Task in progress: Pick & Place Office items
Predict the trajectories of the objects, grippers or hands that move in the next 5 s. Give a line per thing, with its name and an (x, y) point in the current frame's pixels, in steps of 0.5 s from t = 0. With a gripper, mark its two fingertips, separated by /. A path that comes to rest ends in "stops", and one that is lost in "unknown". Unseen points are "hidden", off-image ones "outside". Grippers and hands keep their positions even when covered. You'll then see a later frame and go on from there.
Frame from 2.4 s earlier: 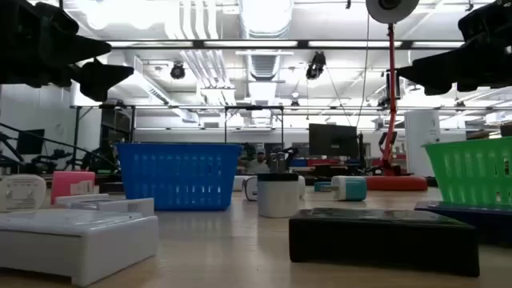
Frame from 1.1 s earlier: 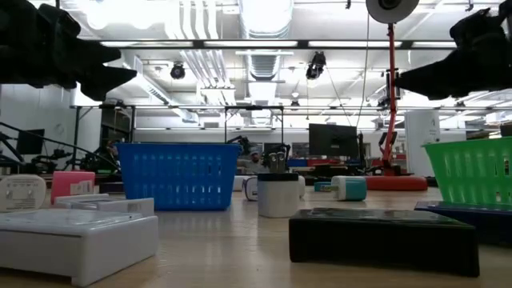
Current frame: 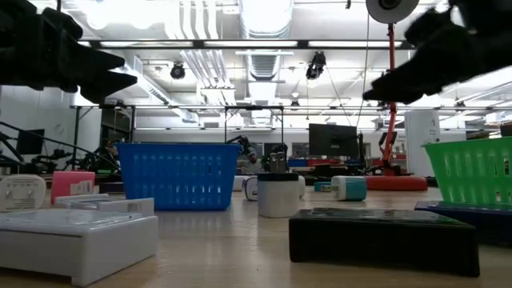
robot's left gripper: (138, 81)/(124, 66) (141, 100)/(129, 90) (142, 108)/(130, 99) stops
robot's right gripper: (368, 88)/(361, 97) (332, 124)/(331, 123) (334, 141)/(334, 140) (331, 160)/(329, 157) (331, 172)/(329, 171) (337, 175)/(336, 175) (337, 175)/(337, 175) (335, 176)/(336, 176) (332, 197)/(333, 195) (339, 198)/(339, 197) (342, 199)/(341, 198)

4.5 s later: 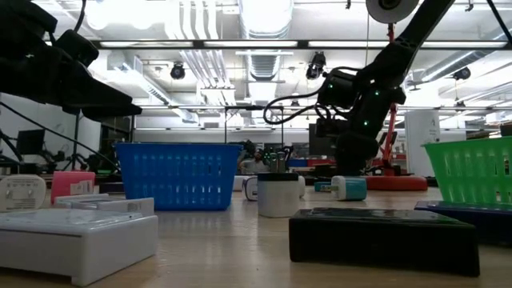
teal flat power bank: (329, 186) (329, 186) (329, 186) (330, 186) (316, 181) (301, 145) (295, 99) (275, 82) (262, 82) stops
robot's left gripper: (142, 111)/(131, 102) (142, 111)/(131, 102) (142, 111)/(131, 102) (142, 111)/(131, 102) (141, 113)/(131, 104) (141, 112)/(131, 104) (146, 93)/(136, 81) (155, 64)/(141, 46) (194, 67)/(185, 50) (246, 79)/(246, 66) (264, 74)/(267, 65)
robot's right gripper: (339, 198)/(339, 197) (342, 199)/(341, 198) (342, 200)/(341, 199) (343, 200)/(341, 199) (313, 187)/(313, 186) (297, 155)/(297, 155) (302, 93)/(300, 94) (269, 91)/(268, 93) (255, 88)/(253, 90) stops

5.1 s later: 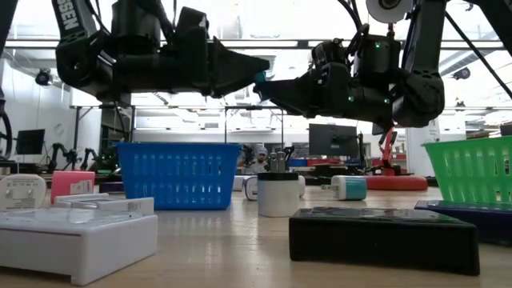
teal flat power bank: (260, 80) (260, 81) (260, 82) (260, 86) (259, 86) (247, 86) (242, 94) (242, 94) (230, 96) (211, 99) (196, 105)
robot's left gripper: (265, 75)/(268, 66) (271, 75)/(274, 72) (271, 78)/(273, 75) (271, 80)/(273, 78) (271, 78)/(272, 76) (260, 81)/(261, 80) (256, 89)/(257, 88) (256, 88)/(257, 88) (256, 89)/(257, 88) (242, 105)/(240, 104) (209, 113)/(203, 113)
robot's right gripper: (258, 86)/(255, 88) (258, 87)/(255, 89) (258, 88)/(255, 90) (257, 93)/(254, 98) (252, 110)/(247, 118) (268, 106)/(263, 114) (288, 103)/(282, 110) (343, 97)/(333, 106) (359, 100)/(349, 108) stops

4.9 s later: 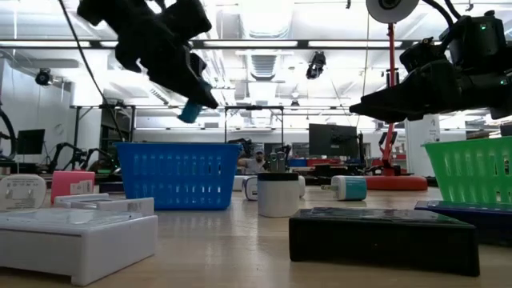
teal flat power bank: (196, 102) (195, 120) (195, 133) (195, 145) (193, 168) (192, 185) (191, 191) (191, 198) stops
robot's left gripper: (214, 108)/(208, 107) (210, 141)/(200, 142) (212, 151)/(199, 151) (215, 165)/(201, 166) (212, 186)/(197, 189) (215, 185)/(199, 187) (208, 195)/(191, 198) (220, 193)/(190, 198) (221, 179)/(191, 180) (225, 106)/(203, 99) (226, 77)/(210, 65)

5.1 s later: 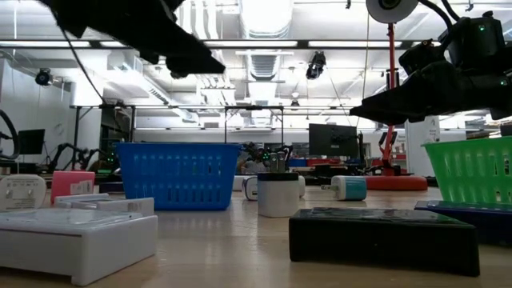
robot's left gripper: (223, 69)/(209, 56) (204, 59)/(190, 47) (195, 63)/(183, 54) (182, 71)/(172, 64) (171, 67)/(162, 60) (171, 69)/(162, 62) stops
robot's right gripper: (360, 104)/(350, 113) (360, 104)/(350, 113) (351, 110)/(340, 119) (350, 107)/(332, 119) (366, 121)/(345, 134) (358, 149)/(335, 157) (357, 157)/(332, 164) (368, 156)/(339, 167) (371, 177)/(341, 183) (359, 177)/(333, 180) (357, 180)/(334, 181)

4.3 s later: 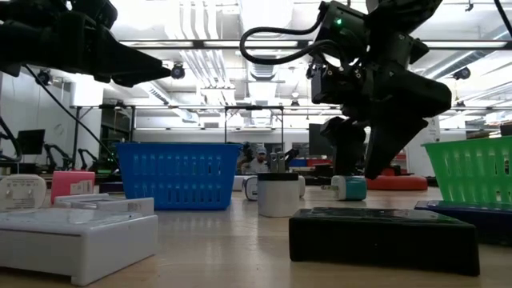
teal and white wall charger: (348, 188) (347, 188) (347, 187) (346, 187) (344, 184) (334, 153) (317, 67) (357, 48) (418, 47) (477, 56) (499, 73)
robot's right gripper: (367, 176)/(338, 182) (357, 179)/(332, 181) (360, 196)/(342, 194) (352, 197)/(344, 196) (348, 196)/(341, 194) (339, 174)/(332, 173) (315, 58)/(307, 64) (344, 59)/(332, 65) (423, 38)/(401, 50) (493, 53)/(460, 69) outside/(498, 94)

